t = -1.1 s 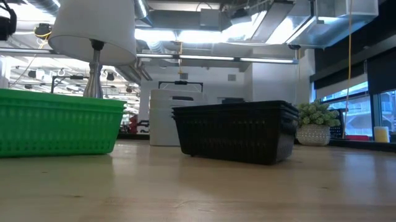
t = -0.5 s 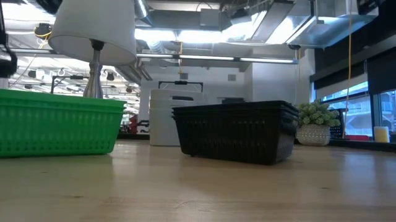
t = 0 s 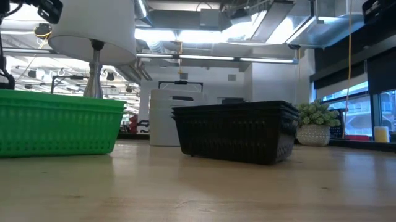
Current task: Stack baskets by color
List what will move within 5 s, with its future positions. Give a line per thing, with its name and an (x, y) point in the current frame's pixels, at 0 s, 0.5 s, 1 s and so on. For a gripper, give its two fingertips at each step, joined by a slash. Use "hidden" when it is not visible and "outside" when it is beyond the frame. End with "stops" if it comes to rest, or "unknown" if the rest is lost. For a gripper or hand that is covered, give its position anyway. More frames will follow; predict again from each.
robot's left gripper: outside outside outside (66, 24)/(66, 24) stops
robot's right gripper: outside (342, 3)/(342, 3) (329, 35)/(329, 35) (328, 43)/(327, 43) stops

